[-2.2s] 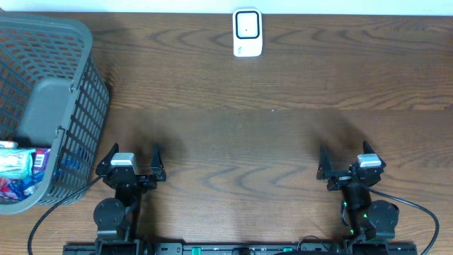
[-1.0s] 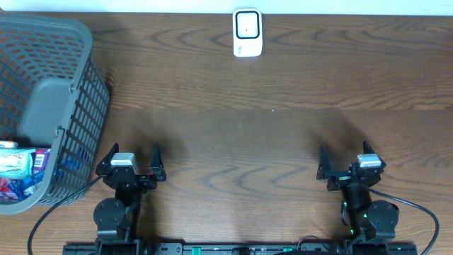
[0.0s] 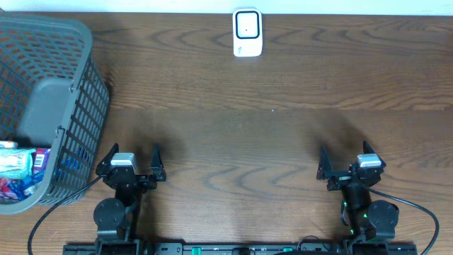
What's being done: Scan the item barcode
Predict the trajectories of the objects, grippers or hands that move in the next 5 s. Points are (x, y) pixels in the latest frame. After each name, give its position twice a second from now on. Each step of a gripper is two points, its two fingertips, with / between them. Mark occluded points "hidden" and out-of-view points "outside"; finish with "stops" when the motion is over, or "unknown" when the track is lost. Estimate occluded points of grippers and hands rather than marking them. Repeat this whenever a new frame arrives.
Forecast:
light teal packet: (13, 163) (13, 163) (13, 163) (13, 163) hidden hidden (13, 163) (13, 163) (13, 163) (6, 152) (71, 78)
robot's left gripper: (118, 145)/(155, 145) (118, 145)/(155, 145) (139, 144)/(172, 149) (141, 134)/(176, 161) (86, 56)/(138, 63) outside/(12, 43) outside outside/(11, 145) (9, 173)/(18, 158) (11, 163)/(12, 161) outside

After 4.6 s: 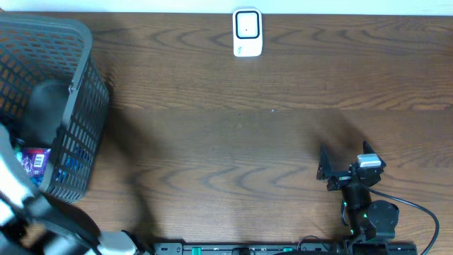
light teal packet: (6, 152) (87, 59) hidden (247, 96) stops
long blue snack packet: (44, 177) (44, 177) (44, 177) (44, 177) (44, 177) (44, 177) (44, 176) (47, 173) (50, 170) (32, 127) (79, 58)
robot's left gripper: outside (42, 42)/(44, 40) (210, 67)/(212, 67) (232, 96)/(247, 97) (181, 52)/(215, 48) outside/(4, 81) (28, 164)/(45, 129) (53, 178)/(59, 147) (61, 178)/(64, 163) (31, 142)/(32, 141) (45, 51)/(45, 50)

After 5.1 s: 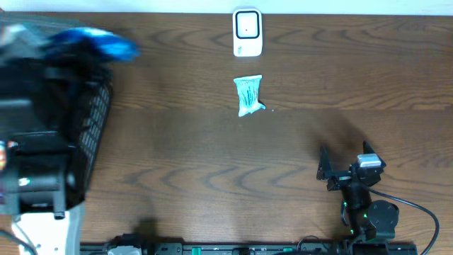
long blue snack packet: (92, 44) (239, 101) (233, 120) stops
purple and red square pack: (25, 174) (25, 174) (25, 174) (25, 174) hidden (25, 174) (25, 174) (26, 173) (30, 172) (34, 164) (20, 126)
small orange packet: (6, 155) (6, 155) (6, 155) (6, 155) hidden hidden hidden hidden hidden hidden (18, 156)
robot's left gripper: (91, 42)/(92, 41) (238, 92)/(240, 92) (223, 106)/(235, 114) (188, 82)/(205, 86) (53, 81)/(91, 57) (6, 121)/(33, 85) (14, 166)/(36, 133) (20, 182)/(38, 152) (31, 159)/(47, 134) (39, 161)/(41, 159) (19, 105)/(21, 101)

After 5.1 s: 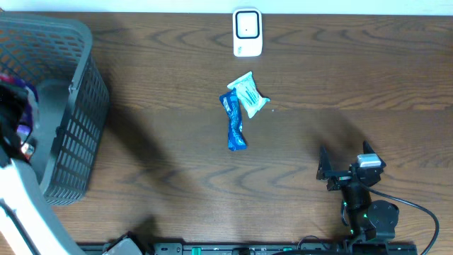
purple and red square pack: (12, 110) (126, 33) (253, 51) (305, 98) (309, 102) stops
robot's left gripper: (8, 91)/(10, 86) (136, 35)/(139, 34) (260, 58)/(263, 59) (286, 87)/(306, 97) (221, 45)/(257, 55) (39, 98)/(75, 72) (26, 130)/(52, 99) (11, 149)/(37, 117) (3, 151)/(26, 120) (1, 163)/(29, 139) (11, 159)/(29, 146)

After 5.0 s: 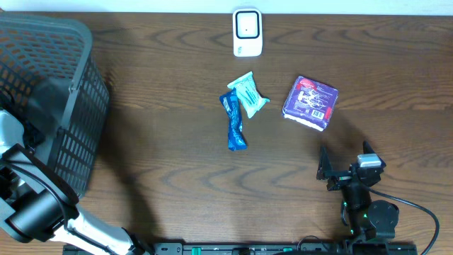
small orange packet: hidden hidden (46, 11) (209, 53) (214, 100) (210, 118) (209, 122) stops
robot's left gripper: (11, 159)/(29, 146) (17, 139)/(19, 137) (53, 23)/(56, 21) (205, 55)/(208, 54) (200, 90)/(217, 87) (176, 74)/(212, 69) (163, 120)/(200, 114) stops
robot's right gripper: (323, 146)/(362, 142) (323, 146)/(362, 142) (323, 146)/(362, 142) (323, 146)/(362, 142) (323, 146)/(362, 142) (323, 146)/(362, 142) (323, 146)/(362, 142) (315, 147)/(352, 136) (304, 161)/(334, 138) (314, 154)/(346, 132) (310, 110)/(344, 98)

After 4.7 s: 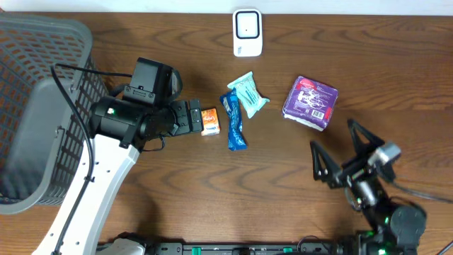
purple and red square pack: (310, 103) (310, 103) (310, 103) (310, 103) (309, 102) (313, 99) (316, 97) (318, 97) (319, 98) (312, 95) (286, 68)
robot's right gripper: (314, 139)/(347, 119) (306, 95)/(338, 88) (322, 86)/(349, 96) (330, 100)/(348, 111) (324, 105)/(324, 105) (373, 82)/(373, 82) (321, 88)/(331, 88) (328, 55)/(365, 58) (327, 84)/(349, 86) (322, 101)/(322, 101) (299, 65)/(300, 65)

